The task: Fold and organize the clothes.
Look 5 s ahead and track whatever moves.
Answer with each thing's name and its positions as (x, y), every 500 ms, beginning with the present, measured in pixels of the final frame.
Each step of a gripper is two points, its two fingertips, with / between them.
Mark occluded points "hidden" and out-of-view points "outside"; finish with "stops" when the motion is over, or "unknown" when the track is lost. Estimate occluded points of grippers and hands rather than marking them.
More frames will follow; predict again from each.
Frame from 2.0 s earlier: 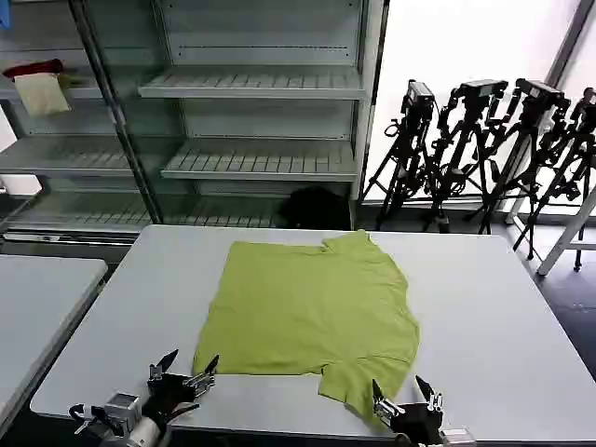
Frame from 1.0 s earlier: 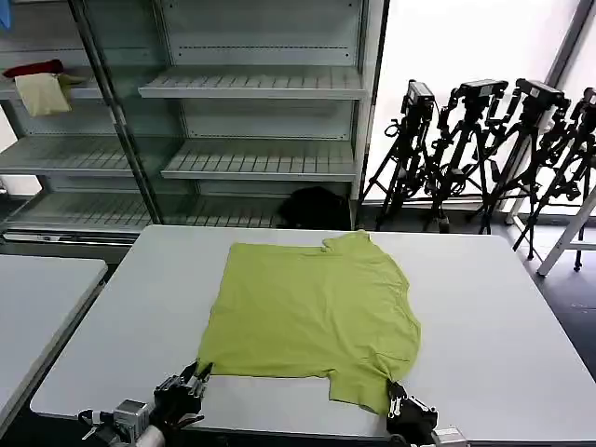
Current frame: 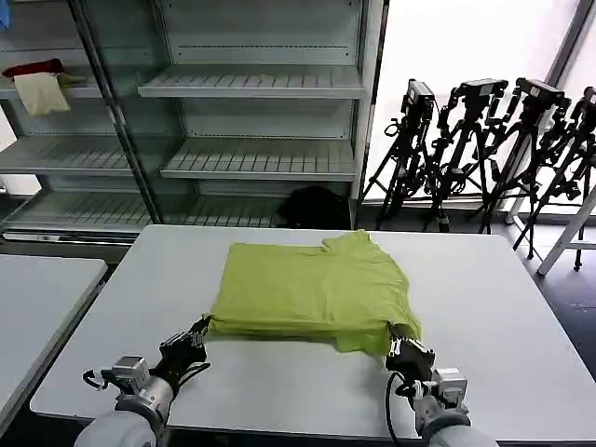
green T-shirt: (314, 293) (315, 291) (316, 290) (316, 290) (316, 290) (317, 290) (319, 292) (316, 299) (306, 323) (300, 337) (298, 338)
robot's left gripper: (206, 314)/(206, 314) (204, 305)/(219, 305) (196, 302)/(227, 303) (191, 310)/(223, 312) (194, 314)/(226, 316) (211, 321)/(211, 321) (220, 326)/(220, 326) (211, 327)/(211, 327) (184, 354)/(184, 354) (156, 366)/(193, 373) (144, 332)/(182, 335)
robot's right gripper: (388, 307)/(388, 307) (369, 295)/(401, 291) (381, 290)/(413, 286) (394, 310)/(427, 307) (414, 322)/(414, 322) (413, 326)/(413, 326) (413, 324)/(413, 324) (409, 339)/(409, 339) (403, 374)/(403, 374) (387, 385)/(425, 381) (383, 335)/(419, 332)

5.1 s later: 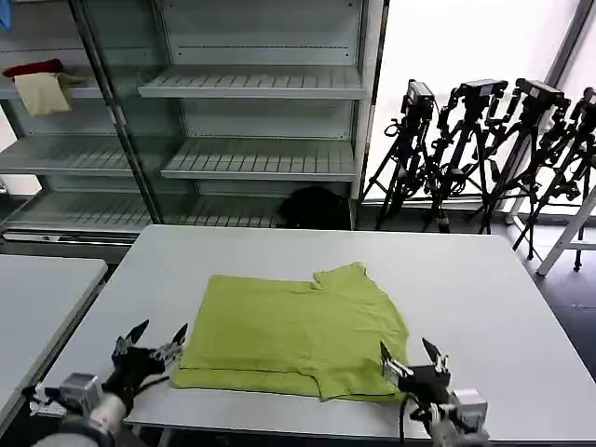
green T-shirt: (298, 338) (298, 338) (298, 338) (298, 338) (297, 337) (296, 335) (294, 337) (292, 344) (292, 352) (294, 355) (296, 355)
robot's left gripper: (148, 317)/(185, 320) (177, 262)/(207, 265) (190, 267)/(217, 271) (197, 273)/(224, 277) (216, 278)/(216, 278) (221, 279)/(221, 279) (214, 269)/(214, 269) (213, 290)/(213, 290) (206, 314)/(206, 314) (202, 325)/(202, 325) (189, 321)/(219, 329)
robot's right gripper: (377, 320)/(412, 316) (357, 263)/(387, 260) (355, 258)/(382, 255) (355, 262)/(378, 260) (362, 268)/(362, 268) (361, 266)/(361, 266) (365, 267)/(365, 267) (369, 305)/(369, 305) (373, 333)/(373, 333) (378, 342)/(378, 342) (374, 347)/(407, 340)

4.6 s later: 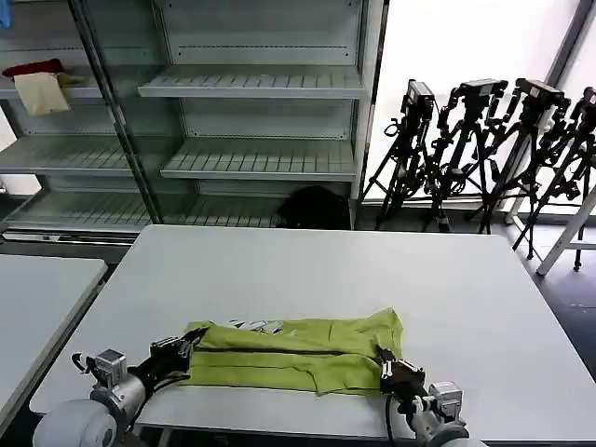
green T-shirt: (294, 356) (297, 355) (299, 355) (302, 355) (305, 355) (264, 349) (195, 340) (176, 335) (201, 340) (209, 341) (213, 342)
robot's left gripper: (189, 322)/(217, 331) (188, 319)/(218, 327) (172, 323)/(204, 325) (189, 346)/(190, 346) (202, 348)/(202, 348) (200, 335)/(200, 335) (105, 305)/(105, 305) (104, 289)/(104, 289) (219, 311)/(219, 311) (233, 317)/(267, 329) (250, 331)/(283, 344)
robot's right gripper: (362, 346)/(394, 341) (379, 346)/(412, 338) (391, 305)/(427, 302) (403, 269)/(440, 270) (417, 262)/(454, 264) (425, 265)/(462, 268) (426, 269)/(462, 274) (429, 281)/(465, 286) (430, 288)/(465, 292) stops

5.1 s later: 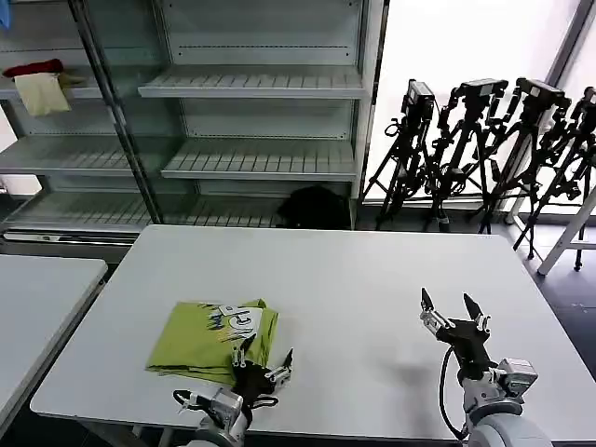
green T-shirt: (213, 342) (213, 342) (213, 342) (215, 342) (217, 342) (211, 342) (152, 327) (94, 306) (129, 308) (205, 318) (245, 319)
robot's left gripper: (254, 333)/(287, 346) (241, 318)/(275, 326) (138, 317)/(172, 318) (139, 327)/(170, 325) (168, 334)/(168, 334) (171, 334)/(171, 334) (125, 318)/(125, 318) (39, 265)/(39, 265) (148, 298)/(148, 298) (241, 305)/(241, 305) (277, 290)/(308, 306)
robot's right gripper: (426, 286)/(462, 290) (426, 285)/(462, 289) (419, 286)/(454, 289) (419, 288)/(454, 292) (420, 290)/(456, 293) (422, 289)/(457, 293) (423, 290)/(458, 294) (428, 295)/(463, 299) (438, 305)/(473, 311) (430, 304)/(465, 309) (398, 306)/(432, 308)

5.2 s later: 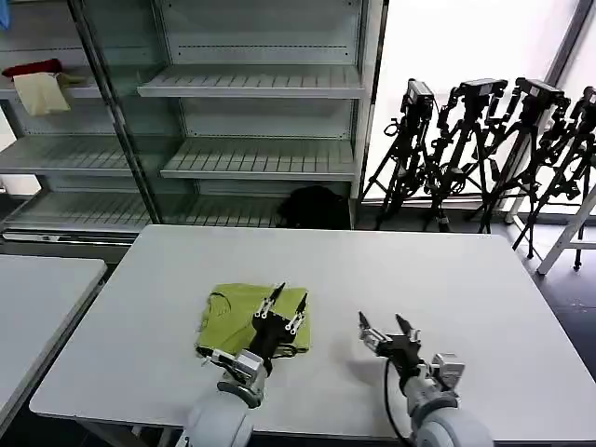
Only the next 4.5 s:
green T-shirt: (253, 320) (253, 320) (251, 320) (268, 322) (297, 323) (325, 323) (331, 323) stops
robot's left gripper: (280, 286)/(312, 301) (234, 265)/(270, 276) (198, 275)/(234, 280) (194, 281)/(230, 284) (193, 285)/(229, 289) (201, 289)/(235, 293) (195, 293)/(229, 296) (175, 287)/(210, 289) (153, 288)/(187, 289) (142, 294)/(177, 294)
robot's right gripper: (372, 308)/(404, 309) (304, 312)/(317, 313) (291, 320)/(291, 320) (310, 318)/(310, 318) (360, 313)/(360, 313) (366, 317)/(397, 319) (364, 322)/(397, 317) (413, 300)/(450, 295) (468, 301)/(507, 297) (483, 297)/(523, 293)

